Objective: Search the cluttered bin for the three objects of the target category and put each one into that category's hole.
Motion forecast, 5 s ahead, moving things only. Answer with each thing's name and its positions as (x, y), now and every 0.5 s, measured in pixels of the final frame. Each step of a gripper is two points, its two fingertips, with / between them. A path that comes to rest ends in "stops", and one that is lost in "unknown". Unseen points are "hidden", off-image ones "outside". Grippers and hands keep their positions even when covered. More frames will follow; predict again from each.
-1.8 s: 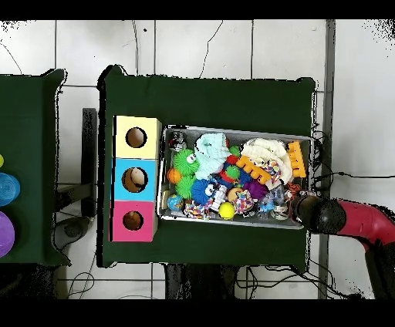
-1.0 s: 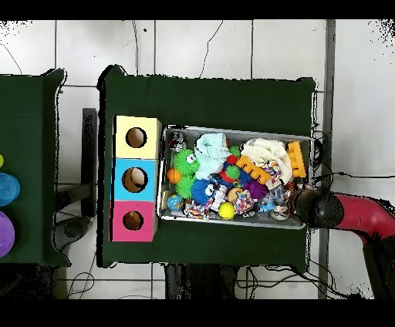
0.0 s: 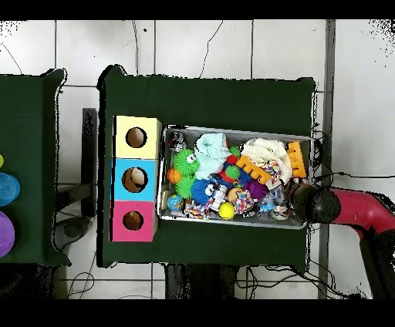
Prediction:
gripper: (289, 195)/(290, 184) (294, 191)/(295, 180) (296, 190)/(297, 179) (298, 194)/(299, 184) (297, 190)/(297, 190) (296, 194)/(296, 194) (294, 199)/(294, 199) (292, 200)/(292, 200) (290, 195)/(290, 195) (289, 200)/(289, 189) (285, 199)/(284, 187)

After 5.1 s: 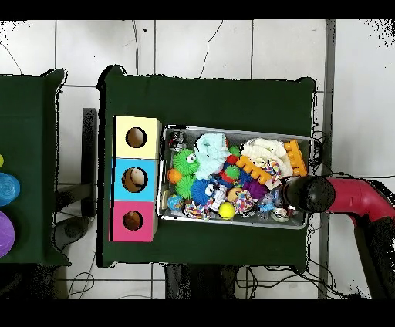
orange toy tiger: (288, 196) (288, 196) (288, 196) (288, 196) (288, 196) (288, 196) (288, 196) (288, 197) (292, 198) (287, 202) (263, 208)
gripper: (285, 199)/(284, 187) (287, 195)/(285, 184) (291, 190)/(288, 179) (291, 191)/(289, 180) (292, 192)/(290, 180) (291, 188)/(291, 185) (291, 187)/(291, 187) (292, 192)/(292, 192) (296, 198)/(296, 198) (292, 199)/(292, 199) (270, 204)/(270, 204)

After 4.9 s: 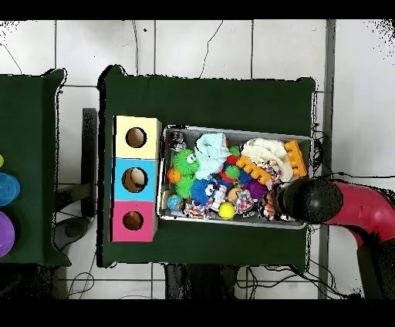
orange toy tiger: (271, 207) (233, 213) (173, 213) hidden hidden hidden hidden (133, 221) stops
gripper: (276, 203)/(276, 203) (237, 208)/(237, 208) (186, 202)/(186, 202) (150, 206)/(150, 206) (143, 207)/(143, 207) (149, 201)/(149, 201) (151, 202)/(151, 202) (151, 221)/(151, 221) (144, 232)/(144, 232) (136, 230)/(136, 230) (132, 227)/(132, 227)

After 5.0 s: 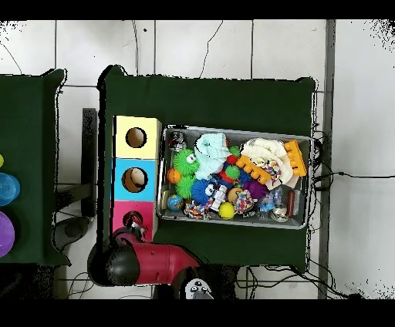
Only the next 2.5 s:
gripper: (132, 227)/(132, 227) (132, 227)/(132, 227) (131, 229)/(135, 222) (129, 230)/(137, 220) (128, 231)/(136, 221) (136, 232)/(144, 222)

